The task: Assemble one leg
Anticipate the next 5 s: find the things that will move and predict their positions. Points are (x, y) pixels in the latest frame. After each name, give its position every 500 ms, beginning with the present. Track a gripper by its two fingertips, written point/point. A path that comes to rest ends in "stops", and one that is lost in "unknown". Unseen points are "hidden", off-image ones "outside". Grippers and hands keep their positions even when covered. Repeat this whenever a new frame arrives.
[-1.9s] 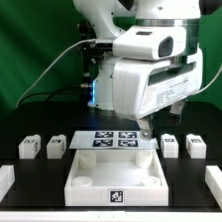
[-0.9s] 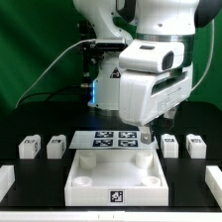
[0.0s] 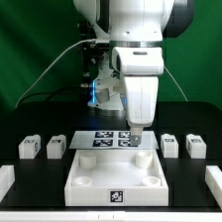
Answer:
white square tabletop: (117, 178) (117, 178) (117, 179) (117, 179) (131, 183) (148, 189) (162, 192) (168, 193) stops
gripper: (133, 144)/(129, 132) (118, 165)/(117, 152) (118, 164)/(117, 157) (117, 161)/(117, 160) (118, 161)/(118, 160) (144, 170)/(143, 168) (163, 174)/(162, 173) (163, 176)/(161, 172) (164, 181)/(159, 167) (164, 182)/(158, 167) (162, 166)/(165, 154)

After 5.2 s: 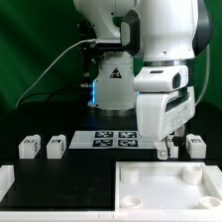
white table leg: (196, 146) (196, 146) (196, 146) (196, 146) (196, 146) (196, 146) (196, 146) (197, 146) (198, 145) (198, 127) (198, 112)
gripper: (168, 156)/(182, 146) (177, 148)/(207, 141) (196, 145)/outside (195, 139)/outside (192, 140)/(220, 137) (189, 145)/(218, 143) (185, 146)/(214, 145) (193, 146)/(206, 145) (193, 146)/(206, 145) (194, 127)/(208, 124) (186, 113)/(202, 111)

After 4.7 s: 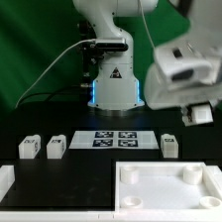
white table leg: (198, 115) (198, 109) (197, 104) (198, 116) (207, 146) (214, 167) (216, 172) (214, 173) (211, 177) (212, 180) (211, 182)
gripper: (188, 112)/(203, 109) (185, 115)/(201, 113) (187, 93)/(206, 91) (184, 103)/(203, 101) (199, 142)/(218, 139) (204, 159)/outside (204, 164)/outside (203, 163)/outside (200, 168)/(220, 165) (202, 170)/(220, 168) (192, 173)/outside

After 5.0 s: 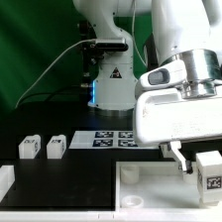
white table leg: (211, 182) (211, 182) (211, 182) (211, 182) (211, 182) (212, 182) (210, 181) (206, 181) (206, 180) (208, 180) (209, 179)
gripper: (192, 173)/outside (188, 173)/outside (185, 167)/outside (190, 151)/outside (191, 168)/outside (200, 171)/outside (201, 171)/outside (195, 167)/(215, 168) (201, 164)/(214, 169) (198, 163)/(219, 171) (189, 162)/outside

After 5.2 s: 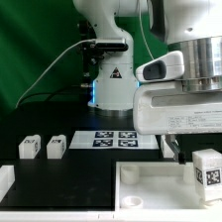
white table leg: (209, 179) (212, 179) (211, 179) (212, 180) (212, 181) (213, 181) (213, 181) (212, 182) (211, 182) (213, 182) (213, 182)
gripper: (187, 164)/outside (198, 165)/outside (198, 165)/(217, 168) (208, 162)/(214, 168) (208, 161)/(220, 172) (199, 163)/outside (189, 177)/outside (200, 175)/(220, 178) (199, 172)/(205, 180) (200, 168)/(209, 182) (187, 170)/outside

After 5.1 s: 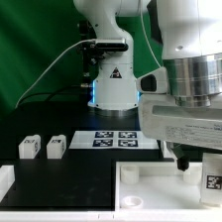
gripper: (185, 171)/outside (192, 174)/outside (201, 172)/(220, 178) (211, 171)/(212, 180) (210, 171)/(219, 183) (196, 171)/outside (187, 177)/outside (200, 177)/(219, 182) (207, 174)/(208, 184) (210, 173)/(210, 188) (195, 173)/outside

